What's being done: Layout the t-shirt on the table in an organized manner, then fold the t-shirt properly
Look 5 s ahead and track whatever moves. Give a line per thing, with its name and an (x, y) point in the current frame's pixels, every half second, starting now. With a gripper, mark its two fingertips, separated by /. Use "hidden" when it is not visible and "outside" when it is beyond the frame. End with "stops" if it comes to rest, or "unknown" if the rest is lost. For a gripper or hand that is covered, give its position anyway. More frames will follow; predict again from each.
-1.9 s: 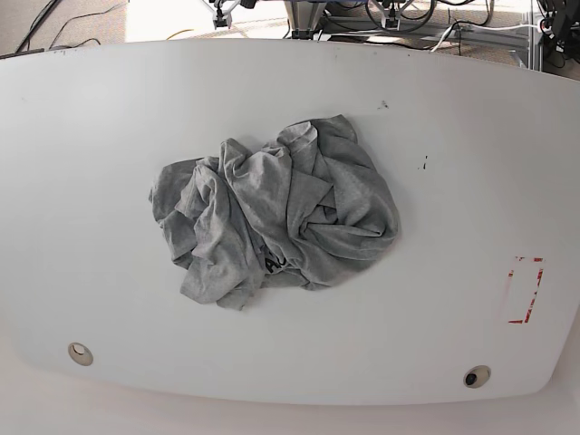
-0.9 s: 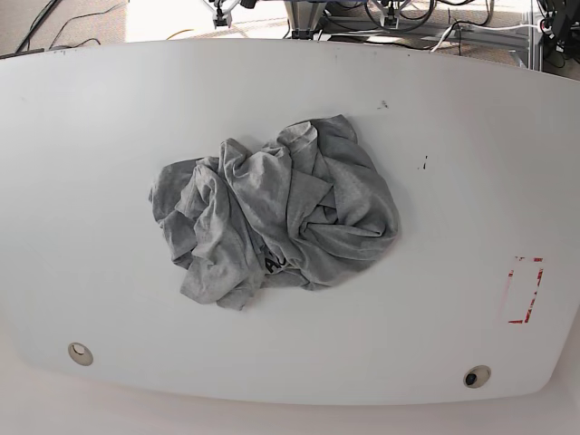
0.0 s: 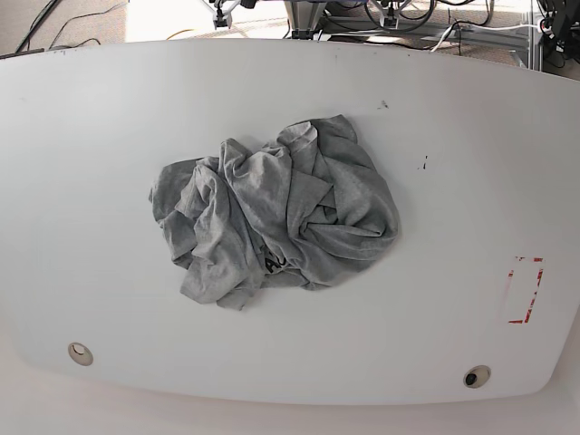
robot's left gripper: (381, 1)/(380, 1) (382, 2)/(381, 2) (381, 2)/(381, 2) (381, 0)/(381, 0) (382, 2)/(381, 2) (382, 2)/(382, 2) (384, 2)/(384, 2) (402, 1)/(402, 1) outside outside outside
robot's right gripper: outside outside outside outside (236, 1)/(235, 1) (236, 2)/(236, 2) outside outside outside outside outside

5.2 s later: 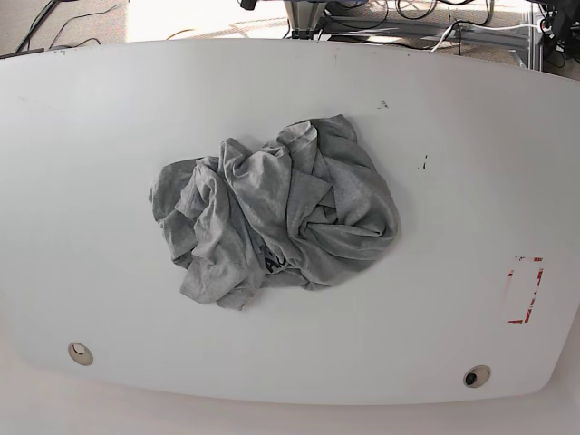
robot's left gripper: outside (444, 0)/(443, 0) (457, 13)/(457, 13) (460, 37)/(460, 37) (462, 66)/(462, 66) (465, 99)/(464, 99) (465, 135)/(450, 134) (457, 171)/(424, 167) (458, 187)/(424, 183) stops
robot's right gripper: outside outside (203, 3)/(202, 3) (186, 28)/(185, 28) (186, 68)/(185, 68) (190, 110)/(176, 111) (216, 142)/(191, 144) (226, 174)/(201, 177) (242, 180)/(217, 183) (245, 180)/(222, 183) (242, 188)/(240, 188)

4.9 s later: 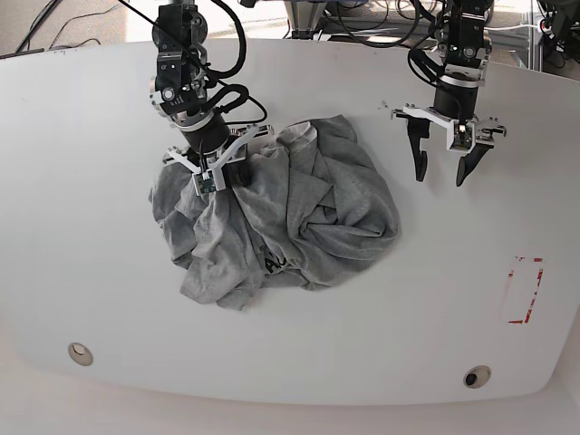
grey t-shirt: (275, 212) (275, 213) (272, 215) (261, 219) (242, 227) (240, 227) (240, 227) (240, 227) (239, 227) (239, 228) (247, 233)
robot's left gripper: (458, 186)/(424, 182) (459, 192)/(425, 188) (458, 191)/(425, 187) (456, 192)/(423, 187) (435, 188)/(402, 181) (376, 170)/(345, 162) (353, 126)/(323, 117) (355, 134)/(325, 125) (350, 143)/(321, 133) (339, 139)/(332, 137) (401, 162)/(399, 162)
robot's right gripper: (245, 186)/(234, 188) (238, 202)/(237, 202) (194, 232)/(193, 232) (149, 298)/(147, 298) (112, 336)/(111, 336) (107, 339)/(105, 339) (105, 339)/(104, 339) (104, 341)/(103, 341) (105, 340)/(103, 340) (105, 339)/(103, 340) (98, 341)/(97, 341)

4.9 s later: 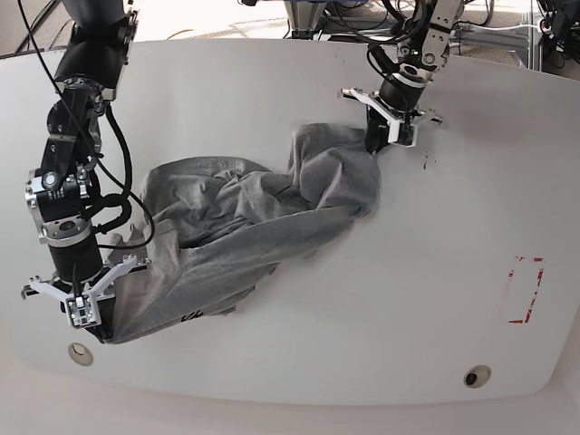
grey t-shirt: (244, 229) (258, 246) (281, 283) (286, 319) (291, 356) (295, 382) (308, 367) (288, 306) (285, 256) (299, 234) (309, 212)
robot's left gripper: (377, 154)/(376, 154) (464, 237)/(462, 237) (503, 333)/(501, 333) outside outside outside outside (520, 340)/(518, 339) (504, 249)/(503, 248) (514, 188)/(513, 187) (529, 146)/(528, 146)
robot's right gripper: (104, 341)/(102, 341) (78, 359)/(77, 359) (67, 391)/(65, 390) outside outside outside outside (74, 347)/(73, 347) (96, 252)/(94, 252) (114, 191)/(113, 192) (134, 133)/(132, 133)

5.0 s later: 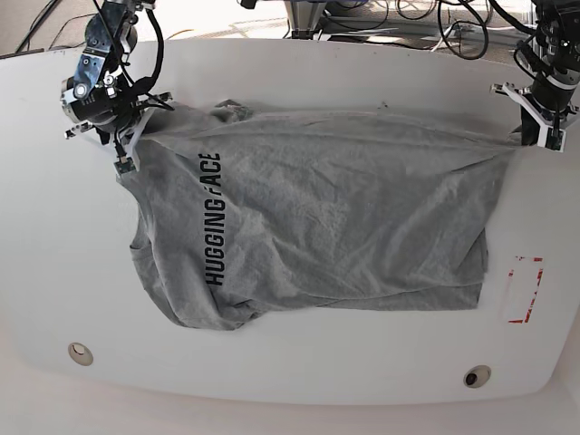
grey t-shirt: (309, 212) (311, 200) (312, 192) (312, 179) (313, 174) (313, 183) (311, 192) stops
robot's left gripper: (529, 146)/(528, 146) (527, 125)/(525, 125) (526, 115)/(524, 115) (530, 91)/(528, 91) (532, 110)/(530, 110) (532, 141)/(531, 140) (536, 165)/(535, 164) (520, 170)/(518, 169) (561, 185)/(517, 174) (571, 197)/(527, 186) (570, 197)/(526, 186)
robot's right gripper: (134, 133)/(132, 133) (143, 111)/(142, 111) (142, 107)/(141, 107) (142, 82)/(141, 82) (141, 94)/(140, 94) (138, 120)/(137, 121) (136, 144)/(134, 145) (138, 154)/(135, 154) (160, 151)/(112, 163) (190, 114)/(150, 129) (183, 105)/(146, 117)

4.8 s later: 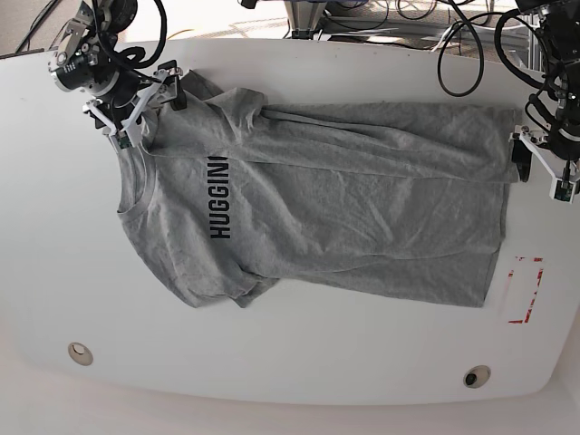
robot's left gripper: (571, 197)/(527, 186) (558, 197)/(514, 185) (555, 197)/(511, 184) stops
robot's right gripper: (180, 108)/(142, 121) (167, 100)/(131, 109) (173, 86)/(137, 96) (192, 106)/(158, 116) (187, 99)/(151, 108) (196, 89)/(161, 98) (205, 94)/(173, 103) (191, 109)/(190, 109) (183, 170)/(182, 170) (174, 205)/(174, 205) (168, 230)/(168, 230)

